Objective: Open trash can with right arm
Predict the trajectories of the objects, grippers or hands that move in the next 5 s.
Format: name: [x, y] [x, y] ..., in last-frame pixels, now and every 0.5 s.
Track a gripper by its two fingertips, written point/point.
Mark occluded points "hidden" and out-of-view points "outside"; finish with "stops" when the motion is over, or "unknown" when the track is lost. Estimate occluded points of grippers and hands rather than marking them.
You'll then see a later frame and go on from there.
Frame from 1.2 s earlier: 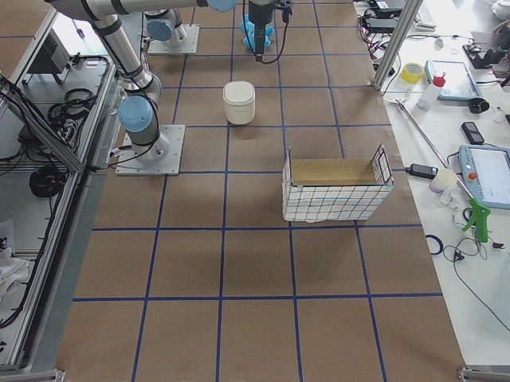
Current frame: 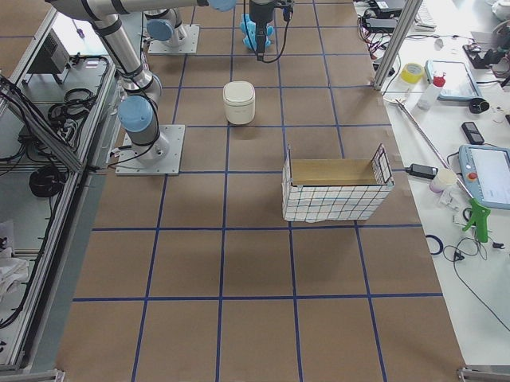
black robot gripper: [261, 60]/[261, 59] [261, 60]/[261, 58] [262, 59]/[262, 57] [262, 58]/[262, 57] [261, 59]/[261, 57] [260, 60]/[260, 58] [257, 63]/[257, 61] [255, 65]/[255, 64] [249, 73]/[249, 72] [243, 82]/[243, 80] [240, 89]/[240, 87]

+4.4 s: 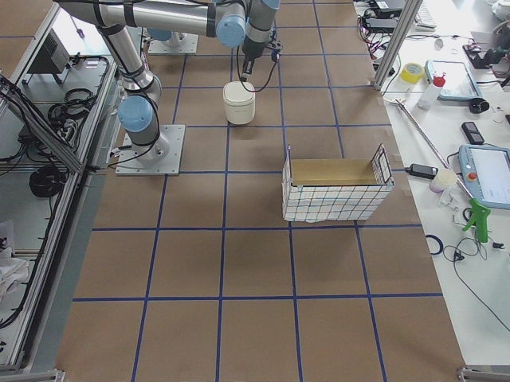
black robot gripper: [243, 81]/[243, 80] [240, 88]/[240, 87] [237, 95]/[237, 94] [237, 97]/[237, 95] [239, 94]/[239, 92] [251, 72]/[251, 70] [262, 67]/[262, 65] [266, 65]/[266, 64] stops

